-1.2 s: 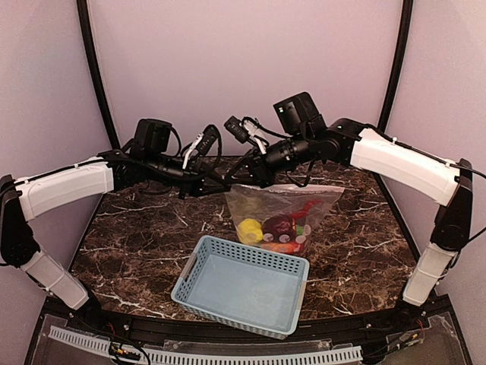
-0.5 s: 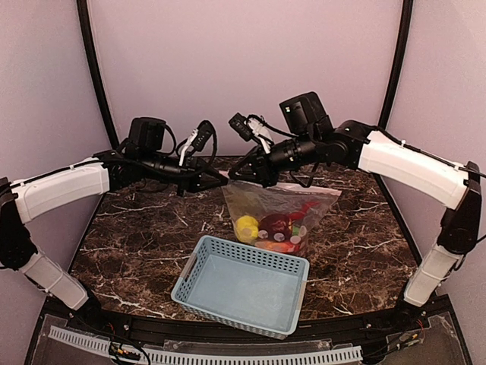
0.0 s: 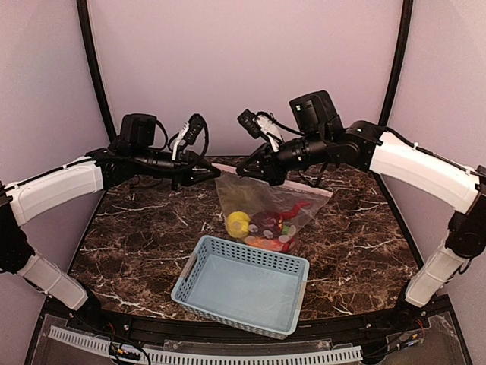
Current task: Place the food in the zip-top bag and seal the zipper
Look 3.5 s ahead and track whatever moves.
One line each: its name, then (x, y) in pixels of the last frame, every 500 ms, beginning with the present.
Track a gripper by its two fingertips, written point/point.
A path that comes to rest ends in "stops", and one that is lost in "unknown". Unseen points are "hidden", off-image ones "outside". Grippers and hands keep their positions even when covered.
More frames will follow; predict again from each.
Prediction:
clear zip-top bag with toy food: (270, 210) (257, 205) (243, 201) (228, 198) (224, 198) stops
robot's left gripper: (218, 172)/(218, 172) (208, 164)/(208, 165) (195, 157)/(195, 158) (183, 152)/(183, 152) (179, 151)/(180, 152) (158, 146)/(169, 155) (126, 163)/(147, 161) (88, 174)/(114, 170)
robot's right gripper: (239, 171)/(240, 170) (246, 170)/(246, 169) (254, 170)/(254, 169) (261, 168)/(262, 168) (264, 172)/(264, 172) (262, 195)/(274, 177) (301, 155)/(324, 153) (357, 165)/(382, 171)

